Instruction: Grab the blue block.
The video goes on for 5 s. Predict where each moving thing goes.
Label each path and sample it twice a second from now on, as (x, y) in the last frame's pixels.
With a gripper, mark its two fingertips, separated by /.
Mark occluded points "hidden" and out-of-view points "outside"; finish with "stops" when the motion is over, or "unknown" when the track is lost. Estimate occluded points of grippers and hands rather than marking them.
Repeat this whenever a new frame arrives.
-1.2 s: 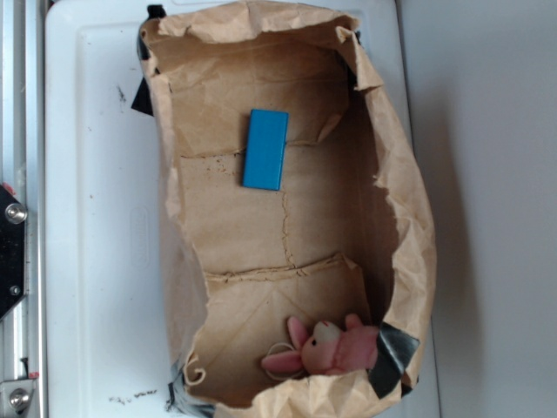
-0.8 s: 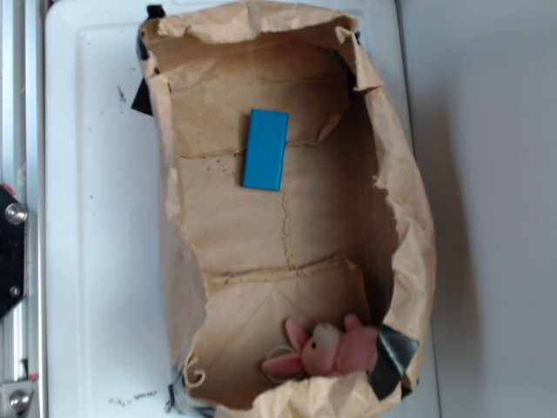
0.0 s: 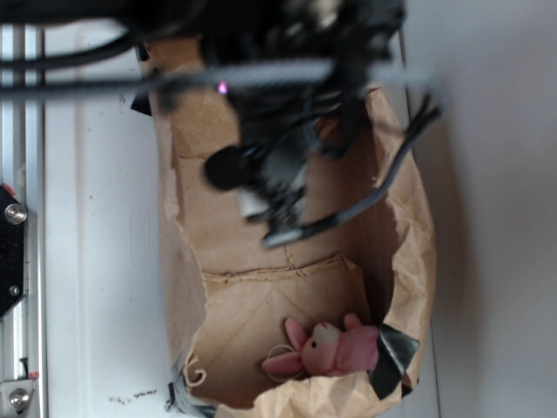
black robot gripper: (229, 93)/(256, 186) (276, 83)/(315, 162) (254, 113)/(311, 162) (235, 133)/(303, 159) (235, 133)/(303, 159) (241, 161)/(305, 185) (251, 207)/(309, 228) (232, 152)/(289, 171) (236, 159)/(292, 176) (238, 145)/(292, 161) (242, 140)/(295, 155)

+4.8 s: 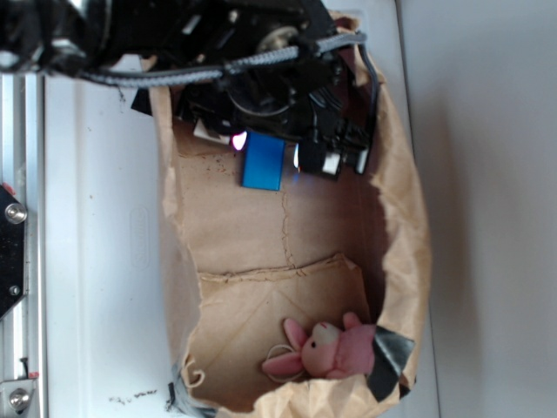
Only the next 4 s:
blue rectangular block: (265, 150) (265, 150) (265, 150) hidden hidden hidden hidden (271, 166) (253, 167)
black robot gripper: (242, 140)/(295, 156) (243, 141)/(296, 156) (240, 151)/(288, 166) (231, 168)/(271, 187) (222, 185)/(254, 209) (219, 194)/(245, 222) (242, 170)/(271, 203) (258, 151)/(288, 188) (240, 150)/(271, 191)

